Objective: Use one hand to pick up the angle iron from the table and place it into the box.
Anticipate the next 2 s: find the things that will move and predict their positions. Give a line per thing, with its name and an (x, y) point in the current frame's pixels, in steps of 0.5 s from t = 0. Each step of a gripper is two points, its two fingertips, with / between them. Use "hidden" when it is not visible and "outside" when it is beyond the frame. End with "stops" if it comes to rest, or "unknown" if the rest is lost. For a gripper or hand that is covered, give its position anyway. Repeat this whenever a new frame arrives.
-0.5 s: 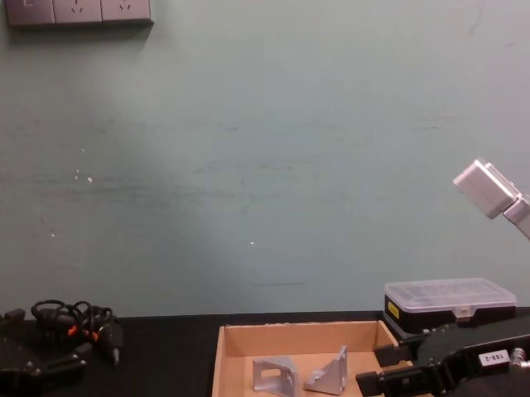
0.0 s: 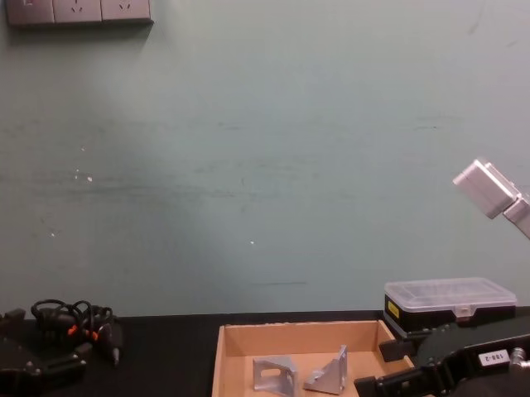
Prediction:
robot's right gripper: (361, 391)/(383, 353) (345, 384)/(372, 345) (323, 357)/(368, 320) (311, 354)/(362, 318) (311, 354)/(362, 318)

